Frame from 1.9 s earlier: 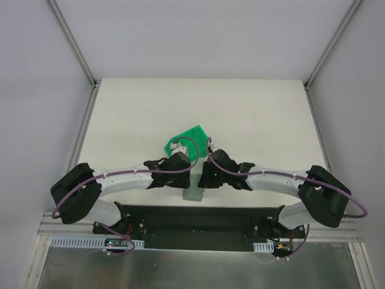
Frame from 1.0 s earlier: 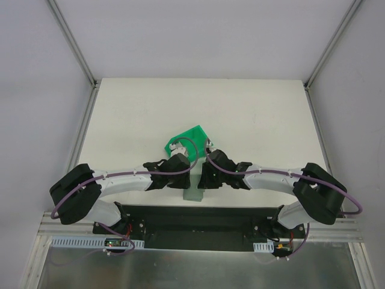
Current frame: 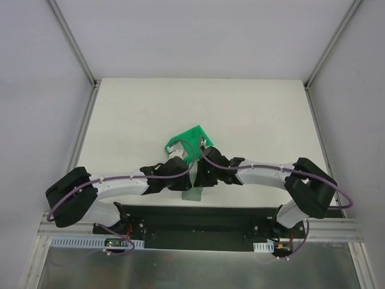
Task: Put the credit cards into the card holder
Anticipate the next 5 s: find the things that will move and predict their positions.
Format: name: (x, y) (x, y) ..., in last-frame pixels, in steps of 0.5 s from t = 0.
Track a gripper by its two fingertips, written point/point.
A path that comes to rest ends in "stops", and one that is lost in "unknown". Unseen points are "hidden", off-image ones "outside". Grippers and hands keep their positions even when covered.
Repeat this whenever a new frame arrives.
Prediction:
robot's left gripper: (184, 186)/(191, 186) (185, 186)/(189, 186) (185, 186)/(189, 186) (185, 186)/(189, 186) (185, 186)/(188, 186) (185, 186)/(188, 186) (185, 186)/(188, 186) (186, 186)/(189, 187) (186, 186)/(190, 187) (182, 186)/(191, 188) (177, 178)/(186, 181)
robot's right gripper: (195, 186)/(196, 186) (194, 185)/(195, 185) (194, 185)/(194, 185) (194, 185)/(195, 185) (194, 185)/(195, 185) (194, 183)/(195, 183) (194, 183)/(195, 183) (196, 183)/(198, 183) (198, 184)/(199, 184) (205, 184)/(208, 184) (210, 186)/(212, 186)

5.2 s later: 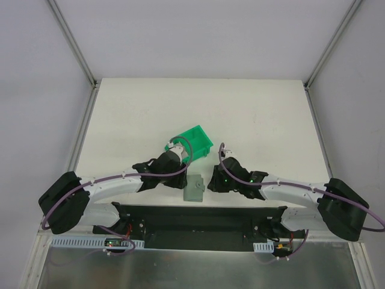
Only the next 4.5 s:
robot's left gripper: (177, 180)/(186, 183) (181, 183)/(189, 185) (181, 183)/(189, 185) (182, 182)/(190, 185) (183, 182)/(191, 185) (183, 183)/(191, 185) (183, 183)/(191, 185) (183, 183)/(191, 185) (178, 181)/(190, 183) (155, 166)/(174, 165)
robot's right gripper: (208, 187)/(211, 186) (199, 185)/(201, 185) (198, 185)/(200, 185) (197, 184)/(198, 183) (196, 185)/(197, 185) (197, 187)/(197, 187) (196, 186)/(197, 186) (196, 186)/(196, 186) (195, 185)/(200, 183) (212, 166)/(227, 164)

